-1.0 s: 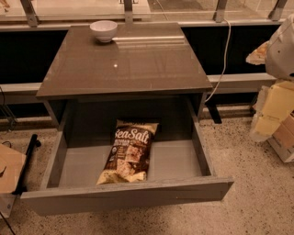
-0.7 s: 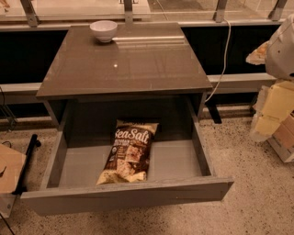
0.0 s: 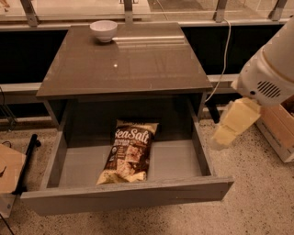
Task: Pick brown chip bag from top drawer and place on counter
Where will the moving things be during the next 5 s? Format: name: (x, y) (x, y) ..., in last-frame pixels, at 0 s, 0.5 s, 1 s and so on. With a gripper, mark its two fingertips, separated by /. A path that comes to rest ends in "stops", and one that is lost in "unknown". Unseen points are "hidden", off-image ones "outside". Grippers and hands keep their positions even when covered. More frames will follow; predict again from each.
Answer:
robot gripper: (216, 146)/(233, 85) (202, 143)/(227, 88) (176, 140)/(208, 91) (145, 136)/(186, 97) (138, 135)/(180, 102) (126, 135)/(166, 112) (113, 135)/(152, 121) (106, 137)/(147, 126) (99, 140)/(142, 130) (99, 147)/(140, 140) (108, 148)/(133, 144)

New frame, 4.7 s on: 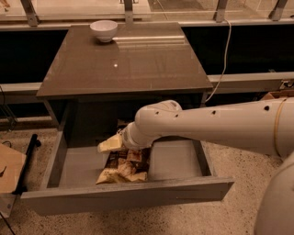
brown chip bag: (130, 153) (129, 153) (127, 149) (124, 143) (120, 136) (127, 115) (163, 78) (157, 48) (135, 40) (115, 40) (113, 47)
robot gripper: (99, 149)/(139, 141) (112, 148)/(130, 145) (115, 142)/(125, 140) (114, 132)/(123, 131) (113, 123)/(122, 122) (121, 101)/(130, 100) (156, 67)/(164, 67) (152, 39)/(160, 39) (130, 31)/(138, 33) (110, 32)/(118, 33) (103, 32)/(122, 33)

